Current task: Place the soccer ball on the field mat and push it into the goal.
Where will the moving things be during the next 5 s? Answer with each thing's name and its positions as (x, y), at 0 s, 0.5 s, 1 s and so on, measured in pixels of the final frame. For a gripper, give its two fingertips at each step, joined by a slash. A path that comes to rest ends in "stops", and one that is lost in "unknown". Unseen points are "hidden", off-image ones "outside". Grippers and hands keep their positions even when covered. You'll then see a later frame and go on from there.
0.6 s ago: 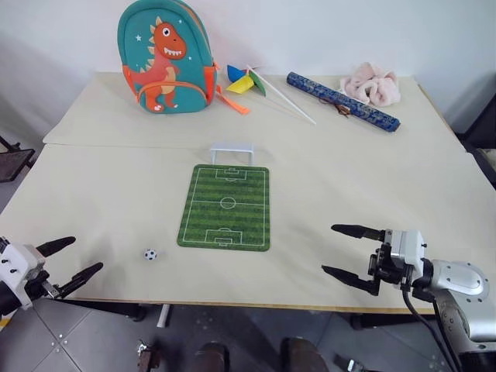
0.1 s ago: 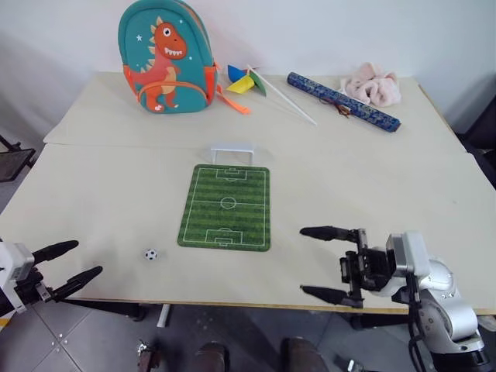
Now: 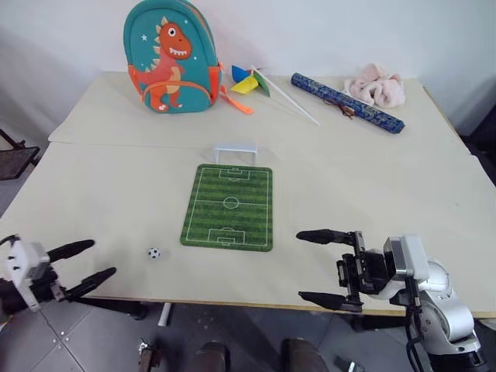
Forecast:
small soccer ball: (153, 253) (152, 254) (151, 254) (182, 244) (223, 232) (223, 233) (223, 233) (224, 233) (225, 230) (225, 210) (221, 171)
left gripper: (95, 242)/(116, 269) (122, 245)/(137, 264) (150, 247)/(157, 260) (187, 238)/(191, 250) (229, 227)/(231, 239) (230, 226)/(231, 242) (226, 235)/(227, 250) (219, 253)/(220, 262) (223, 250)/(224, 255) (233, 221)/(235, 226) (203, 214)/(206, 219)
right gripper: (296, 235)/(298, 293) (295, 234)/(296, 290) (293, 233)/(293, 287) (309, 231)/(303, 277) (329, 225)/(315, 263) (323, 226)/(309, 265) (321, 226)/(308, 266) (321, 225)/(309, 268) (326, 223)/(312, 264) (345, 217)/(320, 247) (339, 215)/(311, 241)

